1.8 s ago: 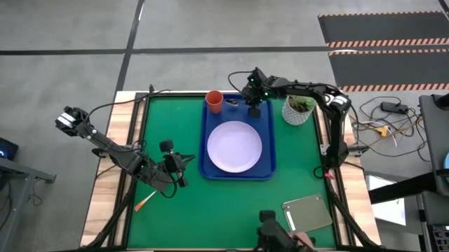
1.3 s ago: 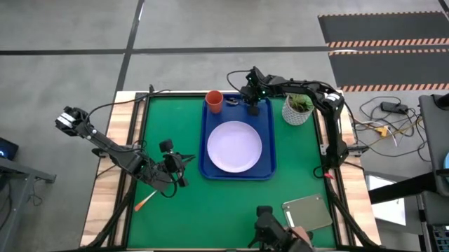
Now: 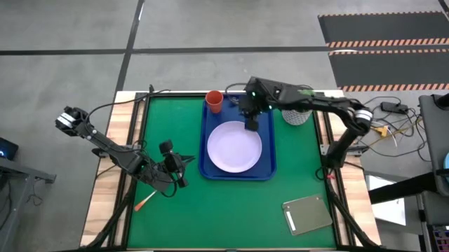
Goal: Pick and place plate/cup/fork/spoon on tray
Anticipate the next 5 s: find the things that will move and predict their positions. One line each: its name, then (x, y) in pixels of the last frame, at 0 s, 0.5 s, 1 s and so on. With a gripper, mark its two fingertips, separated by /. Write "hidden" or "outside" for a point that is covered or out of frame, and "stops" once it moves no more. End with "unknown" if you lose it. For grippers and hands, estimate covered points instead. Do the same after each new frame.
fork with orange handle: (151, 195) (151, 195) (151, 195) (151, 195) (151, 195) (151, 195) (151, 195) (156, 197) (177, 184) (189, 179) (196, 175)
robot's left gripper: (194, 157)/(194, 157) (195, 166)/(195, 166) (196, 169)/(196, 169) (165, 200)/(165, 200) (158, 193)/(158, 193) (155, 188)/(159, 192) (156, 189)/(159, 192) (159, 191)/(159, 192) (184, 179)/(184, 179) (206, 171)/(207, 171) (217, 169)/(217, 169)
robot's right gripper: (237, 113)/(237, 111) (237, 134)/(237, 131) (249, 135)/(249, 132) (251, 137)/(251, 133) (251, 137)/(251, 133) (251, 137)/(251, 133) (251, 137)/(251, 133) (251, 137)/(251, 134) (251, 137)/(251, 133) (245, 143)/(245, 140) (231, 153)/(230, 148)

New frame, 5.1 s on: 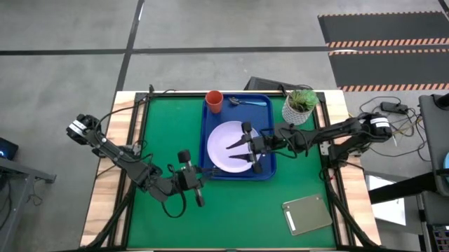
fork with orange handle: (197, 174) (200, 165) (208, 162) (208, 162) (209, 162) (210, 163) (221, 151) (235, 136) (246, 124) (249, 124) (252, 126)
robot's left gripper: (217, 168)/(217, 168) (220, 159)/(220, 159) (225, 157)/(225, 157) (225, 157)/(225, 158) (225, 157)/(225, 158) (223, 155)/(226, 161) (209, 162)/(212, 171) (203, 159)/(205, 167) stops
robot's right gripper: (230, 154)/(228, 147) (223, 162)/(220, 152) (221, 164)/(219, 157) (220, 161)/(219, 161) (220, 161)/(220, 161) (220, 162)/(220, 162) (223, 145)/(223, 145) (233, 132)/(233, 132) (241, 123)/(241, 123) (248, 127)/(248, 127) (252, 127)/(252, 127)

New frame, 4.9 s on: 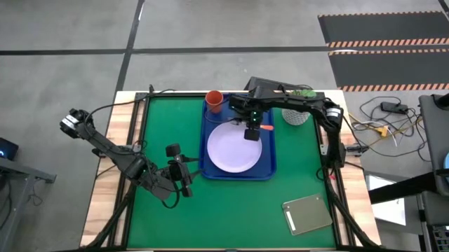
fork with orange handle: (252, 125) (254, 132) (250, 142) (252, 131) (252, 114) (251, 116) (247, 125) (246, 114) (250, 111) (247, 109) (246, 110)
robot's left gripper: (201, 159)/(203, 167) (201, 161)/(204, 169) (204, 163)/(207, 170) (200, 152)/(203, 159) (190, 133)/(194, 140) (185, 123)/(190, 129) (184, 129)/(188, 136) (182, 126)/(187, 132) stops
robot's right gripper: (250, 127)/(250, 126) (252, 134)/(252, 134) (247, 141)/(247, 141) (252, 136)/(252, 136) (249, 112)/(249, 112) (247, 113)/(247, 113) (246, 126)/(246, 126) (244, 116)/(244, 116) (249, 113)/(249, 113) (245, 110)/(245, 110) (244, 111)/(244, 111)

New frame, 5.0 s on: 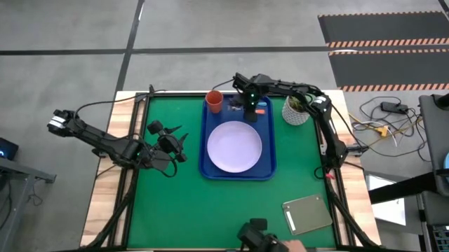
robot's right gripper: (244, 111)/(244, 111) (245, 112)/(245, 112) (245, 113)/(245, 110) (243, 111)/(243, 109) (240, 113)/(240, 110) (242, 113)/(242, 110) (245, 112)/(245, 112) (245, 113)/(245, 112) (245, 109)/(245, 107) (232, 101)/(232, 99) (225, 87)/(225, 85)

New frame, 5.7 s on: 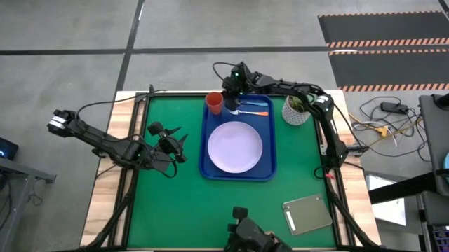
robot's left gripper: (182, 127)/(186, 133) (182, 127)/(186, 133) (193, 132)/(195, 137) (195, 129)/(195, 129) (201, 152)/(201, 152) (212, 151)/(212, 151) (214, 147)/(214, 147) (216, 145)/(216, 145) (197, 144)/(197, 144) (185, 141)/(185, 141) (181, 140)/(181, 140)
robot's right gripper: (219, 94)/(220, 92) (220, 100)/(220, 99) (228, 106)/(228, 105) (230, 119)/(230, 117) (237, 150)/(237, 148) (240, 156)/(240, 154) (241, 157)/(241, 155) (241, 153)/(241, 151) (256, 144)/(256, 142) (273, 138)/(274, 136) (286, 135)/(287, 133)

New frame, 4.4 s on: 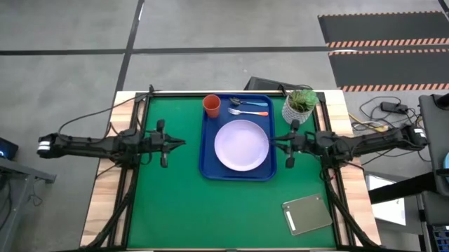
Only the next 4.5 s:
robot's left gripper: (186, 141)/(186, 142) (181, 140)/(181, 140) (181, 140)/(181, 140) (182, 141)/(182, 141) (184, 144)/(184, 144) (185, 146)/(185, 146) (185, 149)/(185, 149) (184, 151)/(184, 151) (183, 153)/(183, 153) (182, 154)/(182, 154)
robot's right gripper: (270, 141)/(270, 139) (284, 136)/(285, 134) (287, 136)/(288, 134) (287, 137)/(288, 135) (285, 141)/(285, 140) stops

